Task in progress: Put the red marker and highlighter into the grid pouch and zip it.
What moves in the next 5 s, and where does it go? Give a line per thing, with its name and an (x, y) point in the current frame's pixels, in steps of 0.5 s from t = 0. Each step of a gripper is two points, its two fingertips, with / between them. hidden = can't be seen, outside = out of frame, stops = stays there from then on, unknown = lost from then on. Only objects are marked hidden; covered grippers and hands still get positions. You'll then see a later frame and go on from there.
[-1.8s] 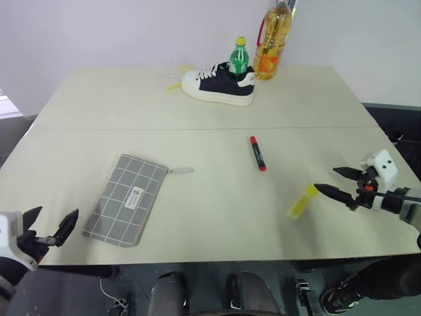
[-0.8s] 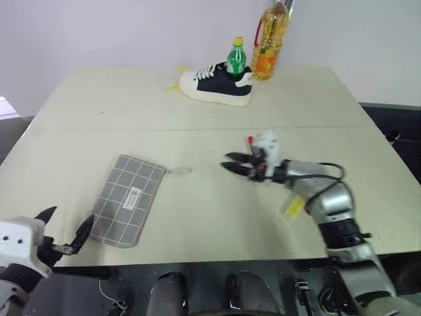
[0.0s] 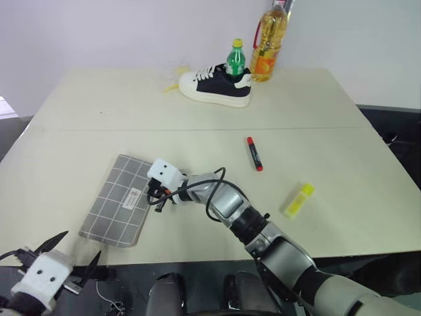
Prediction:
grey grid pouch: (124, 201) (124, 201) (124, 201) (134, 189) (144, 176) (171, 162) (181, 160) (186, 157) (197, 149) (200, 144) (195, 144)
red and black marker: (255, 153) (255, 153) (255, 153) (255, 153) (255, 153) (252, 153) (251, 153) (251, 153) (253, 153) (252, 149) (249, 143)
left gripper: (68, 231)/(101, 250) (95, 223)/(120, 248) (111, 215)/(128, 246) (121, 203)/(130, 224) (130, 191)/(132, 201) (155, 178)/(156, 184) (164, 175)/(166, 181) (169, 170)/(172, 175) (180, 161)/(183, 165) (182, 158)/(185, 163) (176, 158)/(179, 164)
right gripper: (147, 192)/(150, 184) (149, 192)/(151, 184) (149, 192)/(152, 184) (162, 167)/(168, 158) (175, 142)/(185, 132) (201, 147)/(218, 130) (209, 151)/(218, 143) (203, 153)/(206, 150) (187, 169)/(189, 166) (195, 169)/(198, 166) (222, 156)/(225, 152)

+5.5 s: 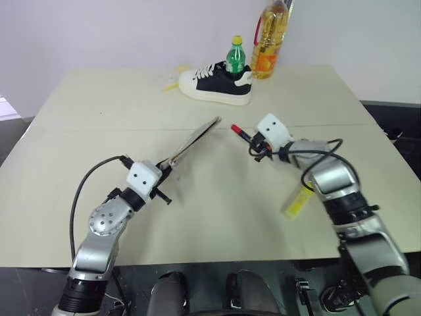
grey grid pouch: (191, 143) (190, 145) (200, 151) (216, 159) (230, 164) (232, 165) (232, 165) (229, 162) (226, 160) stops
red and black marker: (245, 136) (230, 135) (230, 144) (234, 155) (241, 161) (243, 164) (243, 164) (241, 159) (239, 155) (237, 151) hidden
yellow highlighter: (299, 201) (299, 201) (300, 201) (301, 201) (300, 201) (302, 200) (283, 191) (273, 180) (264, 169) (259, 157) (259, 157)
left gripper: (170, 158)/(174, 165) (169, 159)/(172, 166) (177, 165)/(181, 172) (191, 173)/(194, 180) (203, 175)/(207, 182) (205, 177)/(208, 184) (205, 176)/(208, 182) (202, 174)/(206, 181) (200, 173)/(204, 179) stops
right gripper: (249, 142)/(252, 138) (237, 139)/(239, 135) (249, 153)/(252, 143) (273, 173)/(280, 155) (305, 196)/(315, 174) (293, 198)/(299, 195) (276, 192)/(281, 188) (268, 182)/(271, 177) (261, 172)/(262, 166) (258, 161)/(258, 154) (259, 160)/(259, 153)

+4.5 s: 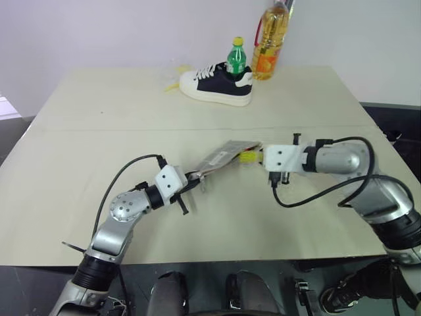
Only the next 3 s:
grey grid pouch: (224, 158) (224, 160) (227, 162) (223, 139) (222, 123) (220, 138) (218, 155)
yellow highlighter: (259, 157) (259, 157) (242, 166) hidden hidden hidden hidden
left gripper: (199, 172)/(203, 178) (199, 172)/(203, 178) (201, 173)/(205, 179) (203, 150)/(207, 154) (201, 135)/(206, 138) (195, 142)/(200, 144) (187, 154)/(197, 163)
right gripper: (258, 161)/(258, 154) (259, 160)/(259, 153) (239, 170)/(238, 163) (228, 170)/(233, 151) (215, 158)/(220, 144) (243, 127)/(246, 124) (267, 146)/(273, 134)

